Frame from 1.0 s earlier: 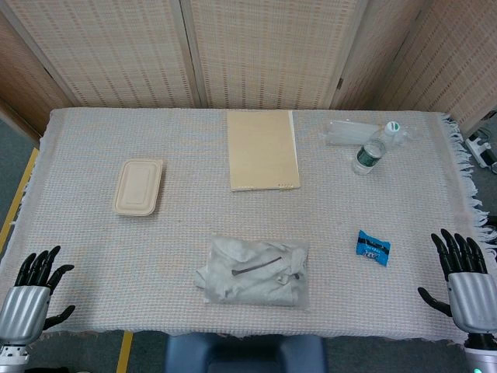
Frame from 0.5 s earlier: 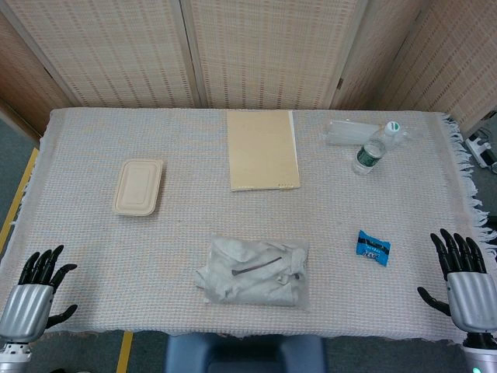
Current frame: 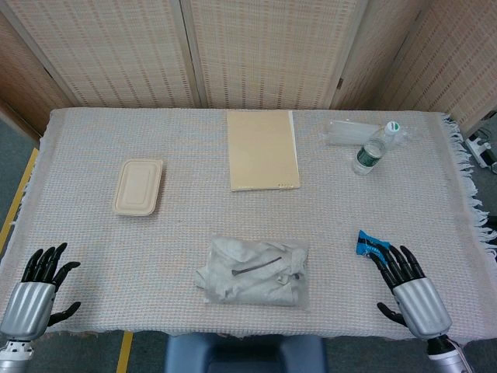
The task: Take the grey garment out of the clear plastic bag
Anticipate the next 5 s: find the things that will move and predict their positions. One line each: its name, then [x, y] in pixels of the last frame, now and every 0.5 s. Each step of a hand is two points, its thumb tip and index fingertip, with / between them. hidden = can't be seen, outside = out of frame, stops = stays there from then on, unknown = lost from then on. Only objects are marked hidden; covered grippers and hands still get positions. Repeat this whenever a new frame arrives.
grey garment: [254, 272] [254, 272] [247, 268] [231, 257] stops
clear plastic bag: [257, 272] [257, 272] [252, 267] [239, 256] stops
left robot hand: [79, 303]/[79, 263] [80, 304]/[80, 264] [79, 306]/[79, 266] [78, 305]/[78, 265] [85, 309]/[89, 273] [128, 317]/[130, 293] [171, 307]/[173, 286] [188, 297]/[189, 280] [195, 290]/[194, 278] [199, 288]/[198, 281] [197, 292]/[198, 285]
right robot hand: [379, 304]/[370, 254] [318, 324]/[295, 284] [288, 307]/[266, 268] [272, 274]/[253, 232] [278, 262]/[262, 221] [367, 294]/[361, 242] [378, 305]/[375, 253] [382, 307]/[380, 257] [384, 308]/[383, 257] [383, 309]/[381, 258] [362, 305]/[355, 258]

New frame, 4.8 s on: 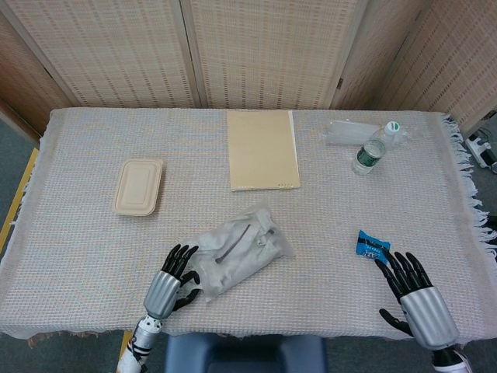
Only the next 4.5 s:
grey garment: [232, 254] [231, 257] [229, 256] [228, 255] [226, 254] [224, 252] [220, 254] [177, 249] stops
clear plastic bag: [237, 253] [235, 255] [233, 254] [232, 253] [230, 253] [229, 251] [236, 249] [283, 235] [306, 240] [306, 240]
left robot hand: [198, 290]/[198, 283] [196, 296]/[197, 289] [193, 292]/[193, 285] [190, 289]/[191, 282] [187, 286]/[187, 280] [185, 284]/[185, 278] [170, 276]/[170, 270] [121, 258]/[122, 251] [136, 278]/[126, 230] [80, 306]/[67, 252]
right robot hand: [381, 311]/[376, 260] [334, 297]/[324, 254] [292, 275]/[286, 248] [284, 265]/[281, 245] [279, 260]/[279, 250] [276, 255]/[277, 250] [288, 251]/[290, 247] [335, 237]/[338, 232] [370, 253]/[374, 206] [412, 291]/[420, 239]

